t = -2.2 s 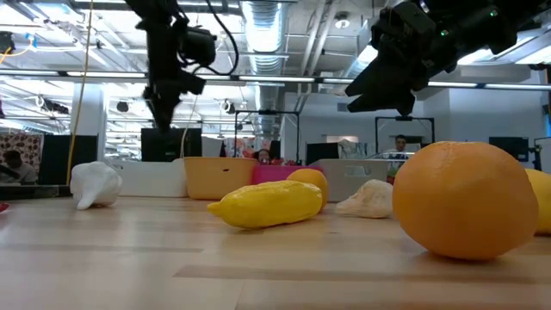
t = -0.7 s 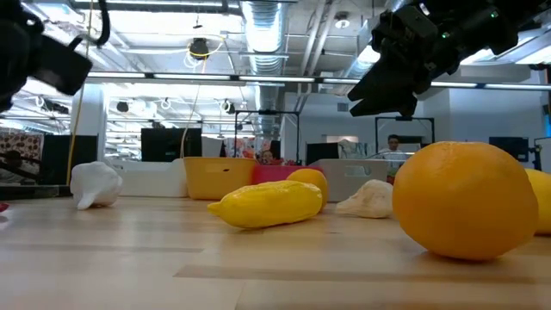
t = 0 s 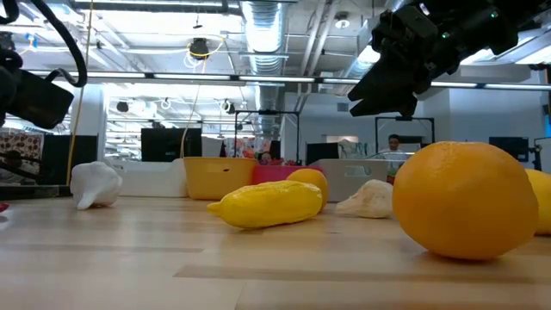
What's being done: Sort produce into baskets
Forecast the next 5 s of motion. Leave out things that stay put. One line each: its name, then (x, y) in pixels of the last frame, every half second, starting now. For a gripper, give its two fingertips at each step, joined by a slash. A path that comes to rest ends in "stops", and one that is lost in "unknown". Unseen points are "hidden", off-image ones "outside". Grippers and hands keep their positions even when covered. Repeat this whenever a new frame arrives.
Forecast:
red chili pepper: (2, 208) (5, 208) (59, 158) (112, 108) (146, 101) (163, 118) hidden hidden hidden hidden hidden
robot's left gripper: outside outside outside (108, 96)/(108, 95) (140, 99)/(140, 99) (155, 132)/(156, 132) (158, 164)/(160, 166) (156, 165)/(162, 170) stops
robot's right gripper: (349, 98)/(351, 113) (349, 98)/(351, 113) (349, 98)/(351, 113) (349, 98)/(351, 113) (349, 98)/(351, 113) (349, 98)/(351, 113) (356, 94)/(356, 111) (414, 142)/(405, 151) (463, 187)/(448, 187) (461, 197)/(450, 196) (459, 197)/(447, 194)

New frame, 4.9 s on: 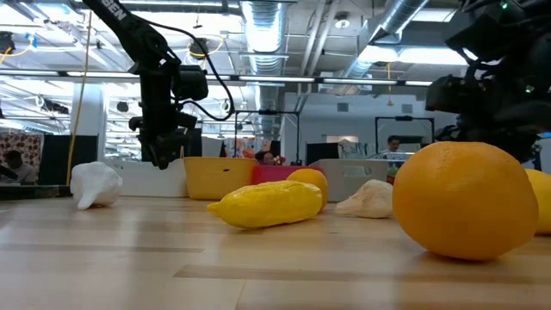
green chili pepper: hidden hidden hidden hidden (375, 140) (349, 115) (305, 71) (304, 67) (303, 65) (295, 73) (260, 101)
robot's left gripper: (156, 165)/(163, 171) (156, 165)/(163, 171) (157, 166)/(163, 171) (162, 165)/(168, 170) (223, 123)/(228, 122) (274, 85)/(272, 79) (289, 62)/(285, 58) (293, 57)/(289, 53) (291, 58)/(291, 57) (291, 58)/(290, 57) (254, 100)/(254, 100)
robot's right gripper: (458, 196)/(447, 194) (453, 193)/(439, 189) (459, 227)/(443, 221) (443, 217)/(438, 215) (411, 174)/(405, 173) (336, 119)/(336, 118) (302, 76)/(304, 78) (298, 66)/(300, 69) (297, 65)/(299, 68) (295, 61)/(298, 68) (316, 97)/(320, 104)

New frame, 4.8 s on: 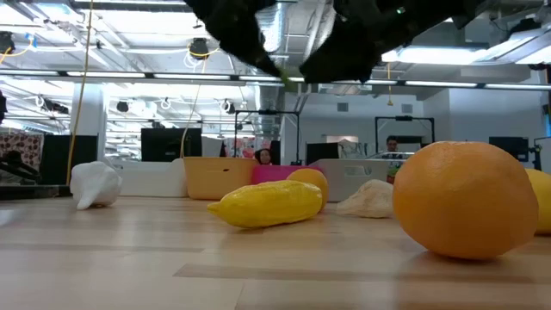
green chili pepper: (287, 81) (225, 125) (188, 140) (172, 148) hidden hidden hidden hidden hidden hidden hidden
yellow lemon: (531, 201) (531, 201) (531, 201) (531, 201) (531, 201) (531, 201) (531, 201) (531, 201) (530, 201) (522, 191) (429, 108)
robot's left gripper: (277, 77)/(277, 76) (217, 123)/(216, 123) (180, 133)/(181, 134) (166, 143)/(169, 146) (167, 144)/(173, 147) stops
robot's right gripper: (300, 73)/(306, 82) (340, 124)/(346, 132) (353, 122)/(355, 134) (380, 110)/(378, 128) (434, 102)/(412, 125) (432, 102)/(410, 125) (437, 98)/(407, 128) (534, 125)/(469, 154) outside/(495, 191) outside/(504, 212) (455, 125)/(426, 132)

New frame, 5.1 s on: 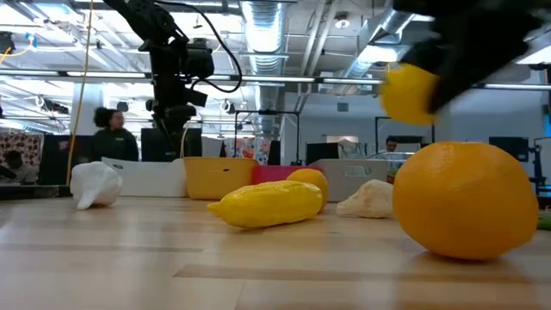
yellow lemon: (413, 95) (341, 108) (344, 123) (344, 124) (352, 170) hidden hidden hidden hidden hidden hidden
white garlic bulb: (96, 184) (96, 184) (96, 184) (96, 184) (96, 184) (96, 184) (96, 184) (99, 184) (122, 172) (176, 143) (228, 117)
robot's left gripper: (170, 144)/(175, 147) (180, 142)/(184, 146) (200, 124)/(203, 126) (179, 109)/(176, 106) (141, 124)/(132, 121) (99, 146)/(84, 146) (93, 172)/(74, 174) (104, 178)/(86, 180) (100, 182)/(90, 184) (184, 132)/(179, 131) (229, 115)/(229, 116)
robot's right gripper: (424, 112)/(403, 118) (338, 122)/(344, 117) (343, 136)/(352, 132) (343, 136)/(353, 132) (344, 138)/(357, 133) (344, 138)/(357, 134) (344, 138)/(357, 134) (344, 138)/(357, 134) (344, 137)/(357, 133) (319, 94)/(331, 95) (320, 64)/(326, 70)

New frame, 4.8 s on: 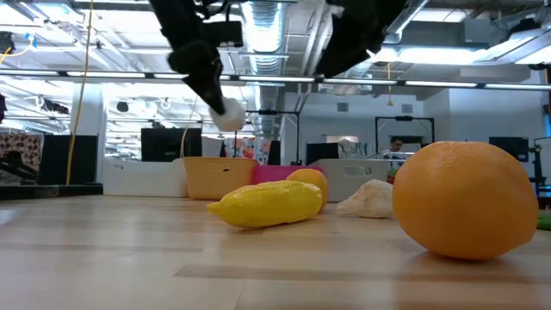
white garlic bulb: (227, 115) (228, 121) (221, 128) hidden hidden hidden hidden hidden hidden hidden hidden
cream garlic bulb: (370, 201) (370, 201) (370, 201) (370, 201) (367, 200) (361, 184) (308, 140) (253, 124) (239, 131) hidden hidden
robot's left gripper: (223, 112)/(222, 113) (224, 120)/(226, 122) (216, 122)/(220, 125) (218, 121)/(224, 124) (218, 121)/(223, 125) (217, 118)/(220, 123) (203, 82)/(205, 82) (185, 47)/(183, 34) (180, 58)/(175, 45) (181, 89)/(172, 78) (217, 113)/(204, 104)
robot's right gripper: (318, 73)/(326, 78) (328, 45)/(331, 61) (341, 67)/(341, 82) (365, 165)/(358, 162) (385, 213)/(377, 203) (374, 206)/(372, 202) (323, 135)/(320, 135) (247, 129)/(252, 127) (243, 139)/(248, 137) (239, 138)/(249, 135) (267, 81)/(274, 84)

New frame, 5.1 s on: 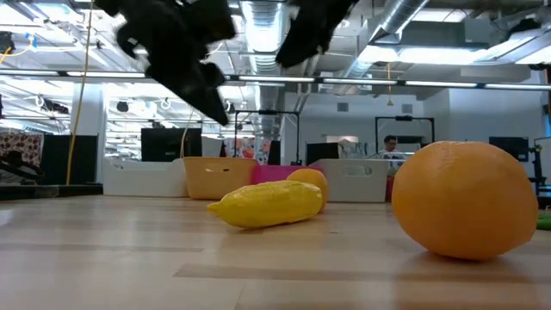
small yellow chili pepper: (238, 208) (238, 208) (238, 208) (233, 202) (256, 140) (281, 115) hidden hidden hidden hidden hidden
robot's left gripper: (226, 124)/(213, 117) (244, 191)/(231, 191) (238, 212)/(231, 215) (235, 210)/(233, 211) (251, 143)/(250, 144) (281, 114)/(282, 115) (276, 125)/(280, 128) (249, 90)/(251, 92) (201, 39)/(203, 35) (176, 67)/(176, 62) (186, 80)/(186, 75)
robot's right gripper: (277, 64)/(283, 69) (323, 0)/(324, 21) (340, 14)/(330, 37) (351, 66)/(338, 82) (362, 72)/(346, 86) (352, 63)/(338, 80) (332, 63)/(322, 80) (302, 50)/(288, 64) (289, 90)/(274, 98) (295, 137)/(282, 137) (287, 129)/(269, 130)

